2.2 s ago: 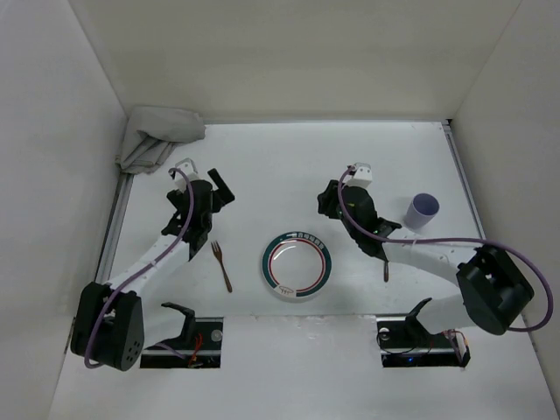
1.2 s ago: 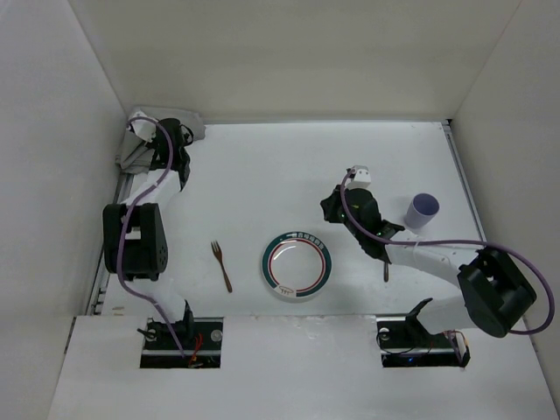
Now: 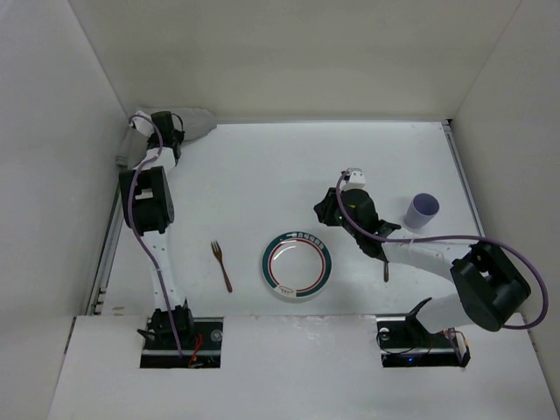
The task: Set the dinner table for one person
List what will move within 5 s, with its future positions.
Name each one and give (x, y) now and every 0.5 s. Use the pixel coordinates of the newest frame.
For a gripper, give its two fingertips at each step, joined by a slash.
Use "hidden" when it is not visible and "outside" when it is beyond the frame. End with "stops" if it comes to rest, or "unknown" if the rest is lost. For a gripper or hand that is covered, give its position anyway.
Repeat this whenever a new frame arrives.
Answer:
grey cloth placemat: (162, 134) (235, 149) (293, 156) (293, 156) (293, 156) (281, 168) (276, 176) stops
left gripper: (165, 138)/(170, 136) (251, 150)/(260, 159) (254, 145)/(274, 167) (243, 157)/(261, 178) (252, 175)/(256, 178) (288, 153)/(299, 169) (281, 146)/(299, 169) (217, 167)/(242, 186) (208, 178)/(226, 190) (216, 180)/(222, 184) (219, 180)/(223, 184)
right gripper: (316, 212)/(330, 190) (323, 207)/(340, 185) (331, 204)/(348, 182) (340, 200)/(357, 178) (340, 201)/(356, 179) (332, 204)/(348, 178) (326, 207)/(341, 180) (311, 213)/(325, 185) (294, 219)/(304, 187) (280, 217)/(287, 191) (256, 206)/(262, 194)

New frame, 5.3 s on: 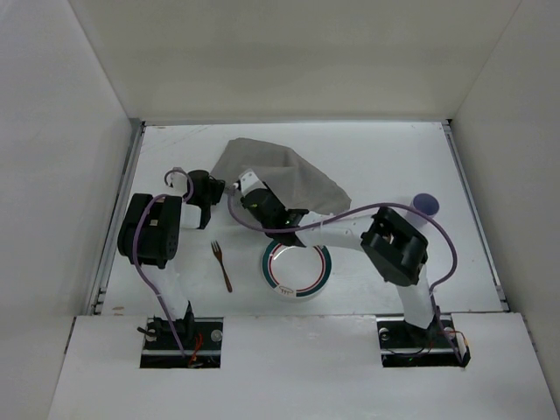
grey cloth placemat: (278, 179) (278, 175) (276, 183) (267, 154) (280, 121) (255, 180) (251, 188) (251, 188) (251, 187) (267, 179) (286, 171)
green-rimmed white plate: (297, 264) (297, 264) (297, 264) (297, 264) (297, 264) (297, 264) (297, 264) (297, 264) (297, 264) (307, 267) (321, 271)
left gripper: (220, 180)/(223, 184) (215, 171)/(217, 175) (208, 168)/(209, 171) (202, 108)/(203, 113) (222, 87)/(222, 91) (191, 152)/(192, 157) (179, 149)/(179, 169) (190, 146)/(191, 168) (224, 166)/(227, 172) (226, 171)/(230, 176) (223, 175)/(228, 181)
right gripper: (242, 199)/(247, 195) (292, 188)/(296, 184) (318, 210)/(322, 204) (333, 144)/(336, 137) (323, 136)/(326, 130) (279, 223)/(283, 206) (305, 217)/(314, 192) (321, 210)/(331, 186) (321, 208)/(324, 203) (327, 199)/(330, 195) (334, 195)/(338, 190)

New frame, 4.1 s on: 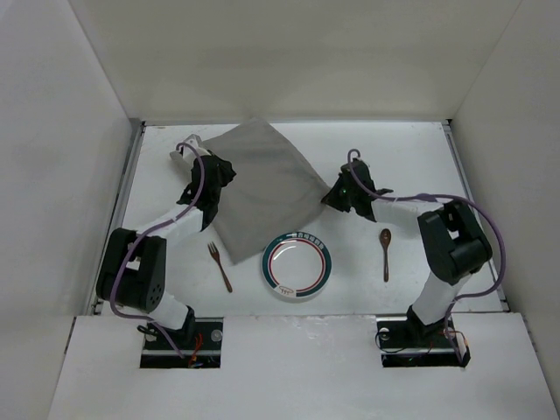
grey cloth placemat: (252, 186) (271, 177) (288, 170) (288, 169) (288, 168) (294, 183) (294, 187) stops
green-rimmed white plate: (297, 264) (310, 268) (322, 271) (322, 271) (322, 271) (322, 271) (322, 271) (322, 271) (316, 264) (300, 246) (284, 227)
left gripper: (228, 169)/(232, 173) (225, 172)/(230, 177) (221, 175)/(226, 181) (214, 182)/(218, 187) (222, 200)/(225, 205) (231, 221)/(235, 225) (232, 214)/(240, 225) (230, 200)/(245, 220) (226, 192)/(245, 217) (216, 194)/(237, 218) (207, 196)/(228, 218)
right gripper: (321, 202)/(324, 199) (329, 198)/(332, 194) (335, 196)/(338, 192) (336, 203)/(339, 199) (345, 190)/(348, 186) (359, 202)/(361, 198) (358, 221)/(362, 213) (355, 244)/(362, 228) (348, 253)/(356, 235) (332, 239)/(337, 228) (316, 225)/(319, 220)

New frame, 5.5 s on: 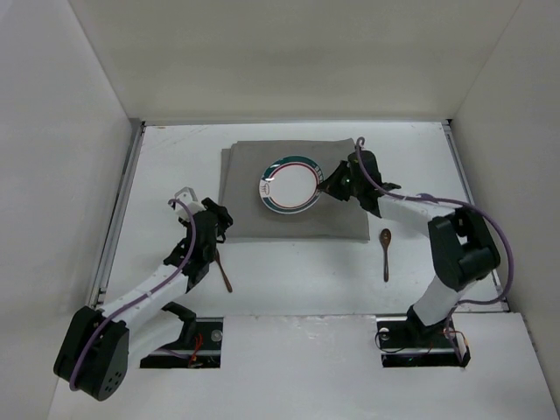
purple cup: (422, 211) (422, 211) (422, 211) (422, 211) (422, 211) (413, 201) (377, 167) (339, 154) stops
left gripper: (207, 199)/(230, 220) (211, 199)/(234, 221) (211, 199)/(234, 221) (217, 204)/(238, 227) (223, 206)/(242, 230) (224, 205)/(244, 231) (224, 205)/(245, 229) (223, 204)/(243, 228) (223, 204)/(243, 228) (222, 203)/(243, 228) (218, 202)/(240, 225)
right gripper: (318, 188)/(320, 185) (313, 194)/(316, 191) (321, 192)/(327, 184) (400, 196)/(397, 182) (422, 213)/(423, 200) (415, 205)/(417, 198) (383, 172)/(384, 165) (344, 153)/(345, 147) (346, 151)/(345, 144) (356, 164)/(353, 153) (381, 212)/(391, 199)

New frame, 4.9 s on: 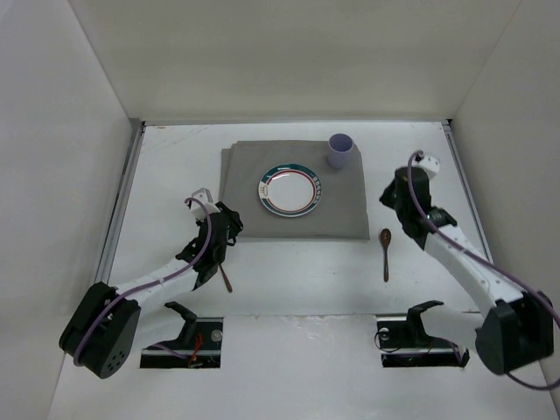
wooden spoon: (386, 254) (386, 254) (383, 253) (367, 232) (347, 207) (338, 195) stops
wooden fork: (220, 267) (220, 267) (220, 267) (220, 267) (220, 267) (220, 267) (220, 267) (220, 267) (220, 267) (220, 267) (224, 245)
left gripper: (219, 202)/(241, 226) (216, 201)/(239, 224) (214, 201)/(237, 224) (213, 202)/(237, 224) (213, 202)/(237, 225) (213, 202)/(237, 225) (213, 203)/(236, 226) (209, 211)/(231, 233) (213, 245)/(230, 256) (217, 263)/(227, 266) (223, 242)/(228, 243)
right gripper: (382, 201)/(391, 186) (379, 247)/(389, 243) (379, 252)/(386, 252) (364, 231)/(370, 231) (345, 205)/(350, 205) (336, 194)/(341, 194) (336, 195)/(345, 191) (344, 198)/(353, 174) (339, 205)/(352, 179) (335, 208)/(351, 182) (334, 208)/(351, 182)

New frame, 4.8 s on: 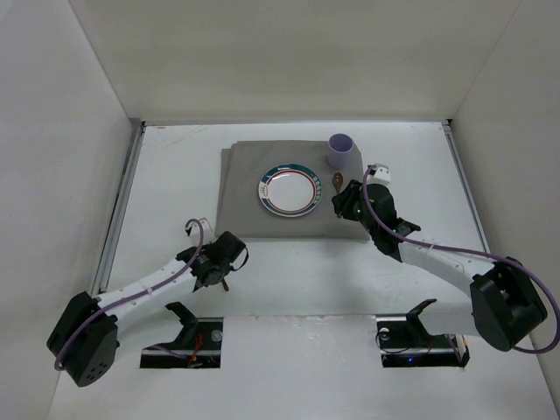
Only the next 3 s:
wooden fork: (217, 265) (238, 210) (247, 189) (248, 192) stops
left gripper: (216, 262)/(221, 263) (235, 207)/(241, 208) (244, 186)/(249, 187) (241, 187)/(253, 189) (226, 175)/(261, 182) (188, 194)/(233, 185) (159, 218)/(196, 199)
right gripper: (334, 208)/(351, 182) (334, 208)/(351, 183) (334, 209)/(351, 183) (335, 209)/(352, 184) (342, 207)/(361, 183) (362, 204)/(387, 186) (372, 204)/(400, 189)

